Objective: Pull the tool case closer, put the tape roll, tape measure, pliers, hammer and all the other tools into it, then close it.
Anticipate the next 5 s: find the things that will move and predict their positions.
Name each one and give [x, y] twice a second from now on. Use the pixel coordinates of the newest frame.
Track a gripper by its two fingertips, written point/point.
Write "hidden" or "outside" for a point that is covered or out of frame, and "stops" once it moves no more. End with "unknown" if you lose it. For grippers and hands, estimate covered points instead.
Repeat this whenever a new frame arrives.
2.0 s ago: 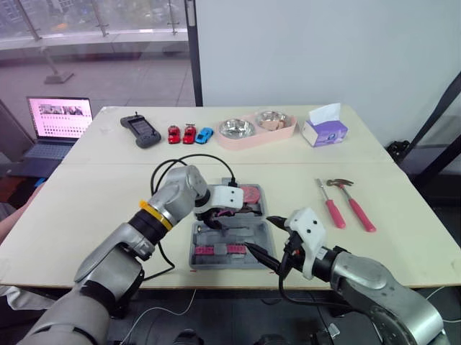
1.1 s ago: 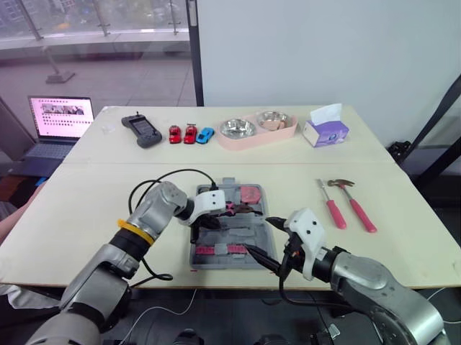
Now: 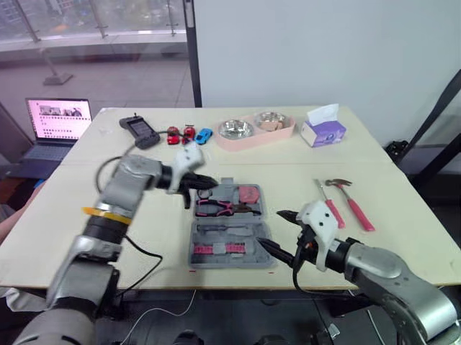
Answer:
pink-handled hammer: [352, 203] [352, 203] [352, 203] [352, 203] [352, 203] [355, 202] [358, 201] [349, 187] [312, 222] [305, 237] [304, 240]
left gripper: [218, 182]/[217, 185] [133, 234]/[136, 239] [60, 229]/[79, 251] [99, 239]/[116, 262] [187, 235]/[203, 266] [191, 235]/[208, 265] [195, 235]/[213, 265] [195, 233]/[212, 262] [194, 229]/[209, 258] [192, 228]/[207, 257] [189, 225]/[205, 253]
right gripper: [256, 238]/[276, 213] [295, 231]/[316, 211] [372, 249]/[400, 230] [346, 247]/[374, 230] [333, 219]/[365, 216] [343, 214]/[365, 211] [352, 208]/[364, 207] [348, 195]/[357, 194] [311, 229]/[319, 227] [301, 235]/[318, 232] [295, 219]/[325, 215]

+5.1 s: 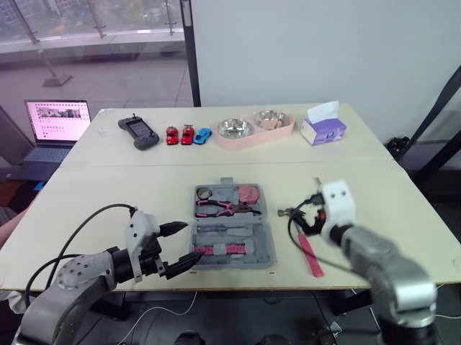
pink-handled hammer: [303, 241] [301, 240] [301, 240] [297, 239] [292, 231] [313, 207] [308, 217] [303, 227] [300, 233] [299, 232] [297, 225]
left gripper: [189, 224]/[205, 252] [188, 232]/[203, 263] [191, 239]/[205, 271] [189, 232]/[202, 266] [188, 221]/[202, 254] [183, 209]/[197, 240] [184, 211]/[197, 243] [185, 212]/[197, 245] [186, 212]/[197, 246] [185, 210]/[196, 243] [181, 208]/[193, 239]
right gripper: [294, 216]/[326, 211] [291, 211]/[281, 194] [303, 218]/[274, 223] [297, 224]/[278, 226] [296, 222]/[292, 221] [320, 222]/[324, 215] [306, 230]/[322, 224] [292, 238]/[320, 234] [286, 244]/[317, 241] [293, 245]/[312, 243] [297, 239]/[306, 237]

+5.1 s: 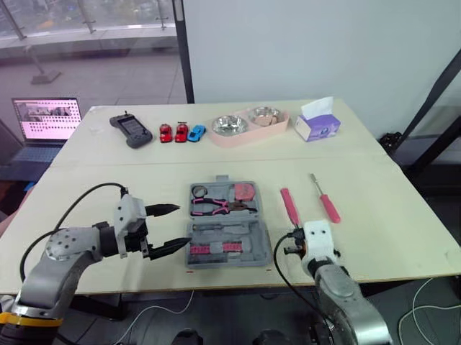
pink-handled hammer: [297, 224] [232, 210] [227, 238] [229, 235] [229, 234] [225, 237] stops
left gripper: [180, 207]/[192, 239] [150, 220]/[161, 250] [149, 232]/[157, 265] [153, 235]/[162, 268] [156, 237]/[165, 271] [157, 238]/[166, 272] [158, 239]/[167, 272] [160, 236]/[170, 270] [161, 233]/[171, 266] stops
right gripper: [297, 238]/[305, 236] [241, 215]/[244, 210] [237, 240]/[237, 234] [239, 236]/[239, 231] [240, 236]/[239, 230] [239, 239]/[239, 233] [238, 242]/[238, 235] [218, 233]/[219, 230] [212, 229]/[214, 226] [216, 236]/[218, 233] [218, 243]/[221, 240]

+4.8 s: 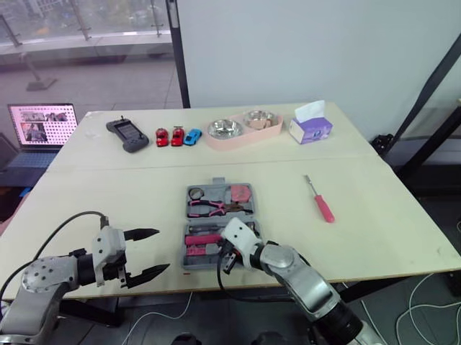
pink-handled screwdriver: [322, 198] [326, 202] [326, 202] [326, 202] [329, 203] [331, 203] [331, 203] [331, 203] [331, 203] [328, 202] [322, 208]
left gripper: [160, 231]/[171, 264] [161, 231]/[171, 264] [160, 233]/[170, 266] [161, 233]/[171, 266] [148, 231]/[160, 261] [107, 237]/[123, 262] [104, 238]/[121, 263] [141, 234]/[156, 263] [178, 229]/[191, 263] [185, 233]/[198, 268] [183, 232]/[196, 267]
right gripper: [218, 244]/[220, 241] [220, 243]/[222, 240] [215, 234]/[218, 231] [220, 239]/[222, 236] [261, 224]/[263, 221] [327, 244]/[344, 233] [353, 251]/[379, 238] [340, 235]/[365, 226] [327, 218]/[351, 214] [326, 208]/[338, 207] [319, 213]/[328, 212]

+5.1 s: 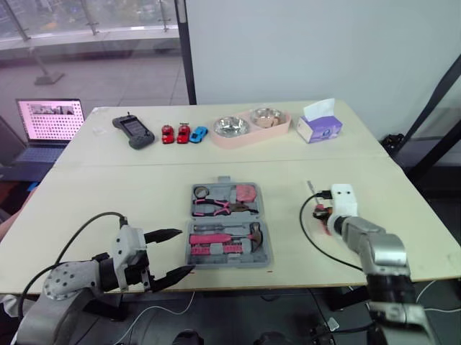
pink-handled screwdriver: [321, 209] [299, 236] [299, 237] [299, 237] [298, 237] [298, 237] [299, 227] [297, 221] [289, 224] [288, 229] [288, 229]
right gripper: [318, 215]/[326, 213] [296, 242]/[305, 241] [289, 231]/[313, 228] [292, 197]/[310, 183] [287, 214]/[283, 197] [300, 230]/[291, 227] [303, 229]/[296, 226] [297, 220]/[297, 215] [285, 218]/[292, 216] [283, 211]/[316, 206] [277, 226]/[309, 225]

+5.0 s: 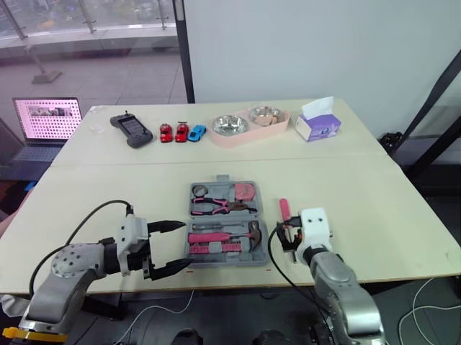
pink-handled screwdriver: [288, 229] [289, 229] [292, 225] [248, 218] [219, 235] [219, 256] [220, 257] [219, 257] [221, 257] stops
left gripper: [187, 224]/[194, 259] [187, 223]/[194, 258] [185, 223]/[193, 258] [166, 229]/[174, 262] [151, 240]/[159, 275] [146, 248]/[153, 285] [147, 244]/[155, 280] [148, 242]/[157, 279] [149, 241]/[158, 277] [151, 236]/[162, 269] [153, 230]/[165, 261]
right gripper: [277, 226]/[309, 225] [282, 230]/[299, 229] [289, 228]/[296, 227] [248, 222]/[253, 217] [220, 238]/[222, 232] [221, 259]/[221, 253] [220, 259]/[220, 254] [218, 260]/[219, 253] [210, 262]/[212, 248] [214, 245]/[217, 235] [219, 228]/[221, 221]

